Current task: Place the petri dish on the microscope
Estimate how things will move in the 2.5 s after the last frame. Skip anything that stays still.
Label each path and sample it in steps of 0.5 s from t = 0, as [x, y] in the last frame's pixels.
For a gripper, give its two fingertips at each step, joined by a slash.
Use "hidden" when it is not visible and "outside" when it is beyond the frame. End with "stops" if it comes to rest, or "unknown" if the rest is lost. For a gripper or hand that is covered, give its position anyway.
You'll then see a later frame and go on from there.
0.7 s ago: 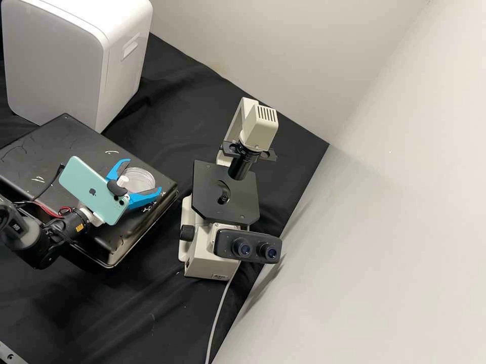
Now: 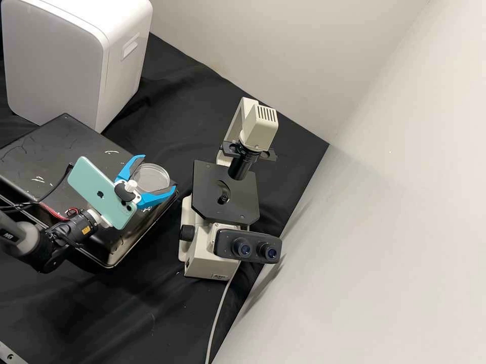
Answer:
clear round petri dish: [150, 180] [170, 176] [184, 184] [194, 191] [201, 194] [209, 195]
blue robot gripper: [145, 155]/[175, 187] [166, 151]/[195, 184] [181, 160]/[208, 192] [192, 167]/[217, 200] [199, 170]/[223, 202] [206, 171]/[229, 203]

